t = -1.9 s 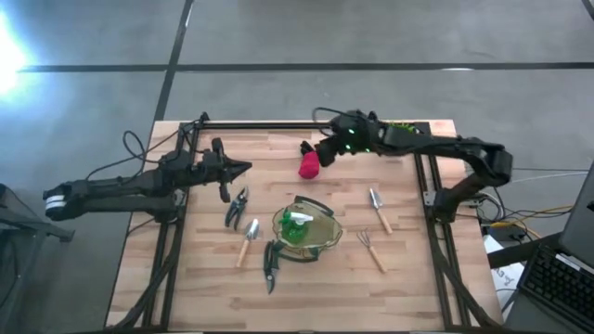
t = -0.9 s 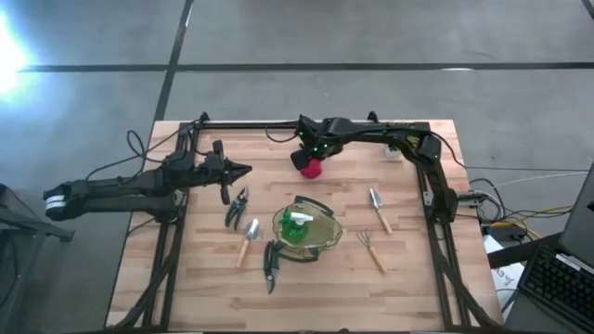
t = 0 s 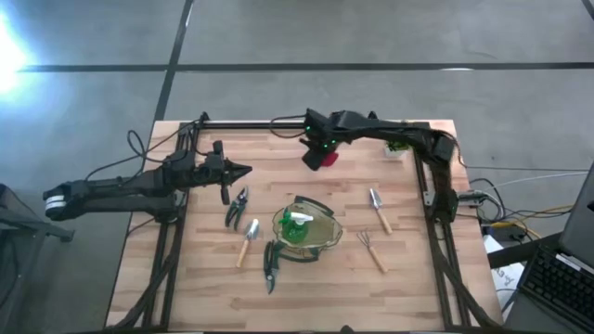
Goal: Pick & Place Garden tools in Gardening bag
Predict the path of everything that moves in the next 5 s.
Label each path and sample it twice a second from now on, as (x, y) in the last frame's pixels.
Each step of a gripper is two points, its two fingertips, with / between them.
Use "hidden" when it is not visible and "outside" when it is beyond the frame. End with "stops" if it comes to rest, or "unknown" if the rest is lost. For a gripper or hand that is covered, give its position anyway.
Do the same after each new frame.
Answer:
pink spray bottle: (326, 152) (333, 158) (331, 175) (322, 199) (316, 219) (318, 224) stops
robot's right gripper: (317, 155)/(319, 153) (331, 158)/(331, 155) (326, 179)/(327, 176) (312, 204)/(312, 201) (312, 221)/(313, 218) (316, 222)/(316, 219) (316, 223)/(316, 220) (311, 225)/(312, 222) (310, 228)/(314, 218) (311, 230)/(315, 215) (322, 221)/(326, 207)

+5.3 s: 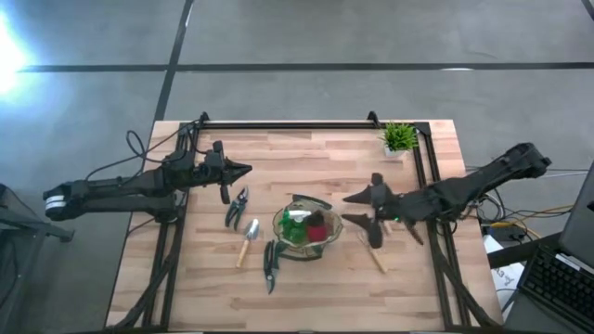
narrow trowel with wooden handle: (381, 211) (381, 211) (381, 211) (381, 211) (381, 211) (381, 211) (381, 211) (382, 209) (382, 200) (361, 188) (354, 196)
robot's right gripper: (341, 215)/(343, 201) (373, 208)/(381, 201) (366, 210)/(377, 205) (362, 211)/(373, 205) (367, 210)/(378, 204) (369, 208)/(380, 202) (372, 203)/(379, 200) (383, 203)/(383, 203) (375, 191)/(375, 191) (359, 185)/(359, 185) (351, 197)/(351, 197)

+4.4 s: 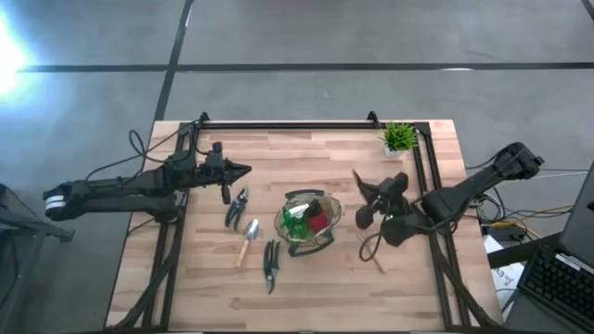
narrow trowel with wooden handle: (363, 186) (355, 195) (350, 199) (347, 195) (341, 195) (336, 199) (333, 203) stops
robot's right gripper: (358, 184)/(358, 184) (353, 195)/(353, 195) (347, 195)/(347, 195) (346, 190)/(346, 189) (340, 190)/(340, 190) (336, 192)/(336, 192) (333, 199)/(333, 199) (329, 204)/(329, 204) (326, 204)/(327, 203) (324, 206)/(334, 199) (329, 202)/(338, 194)

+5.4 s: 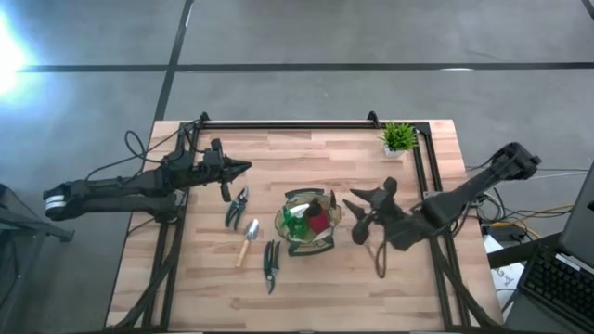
hand rake with wooden handle: (371, 251) (371, 251) (371, 251) (371, 251) (371, 251) (371, 251) (371, 251) hidden (361, 236) (349, 241) (340, 243)
robot's right gripper: (344, 200)/(350, 191) (366, 216)/(368, 212) (371, 241)/(374, 238) (372, 248)/(376, 245) (372, 251)/(377, 248) (369, 251)/(377, 246) (368, 254)/(374, 250) (370, 250)/(372, 249) (364, 242)/(366, 241) (347, 243)/(348, 241) (336, 246)/(337, 244)

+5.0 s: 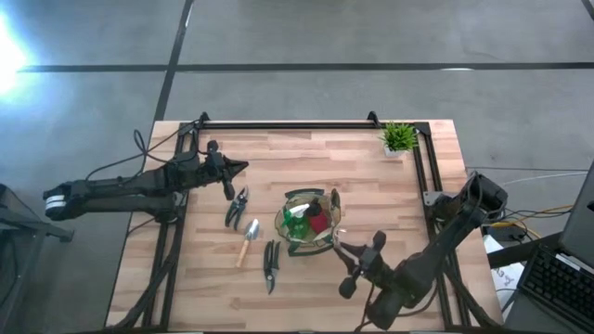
hand rake with wooden handle: (340, 243) (335, 240) (338, 228) (336, 228) (332, 229) stops
robot's right gripper: (336, 246)/(337, 244) (333, 245)/(334, 242) (332, 231)/(334, 229) (331, 227)/(333, 226) (327, 228)/(329, 227) (321, 230)/(323, 228) (325, 233)/(327, 231) (324, 230)/(327, 229) (320, 233)/(326, 228) (314, 237)/(326, 226) (318, 234)/(330, 224)

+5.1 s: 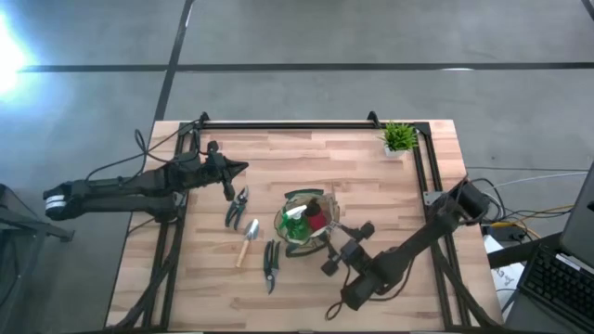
robot's right gripper: (322, 232)/(333, 221) (327, 235)/(338, 224) (331, 239)/(342, 228) (333, 243)/(344, 232) (373, 256)/(382, 244) (378, 217)/(379, 216) (372, 197)/(372, 197) (365, 204)/(365, 204) (365, 195)/(365, 195) stops

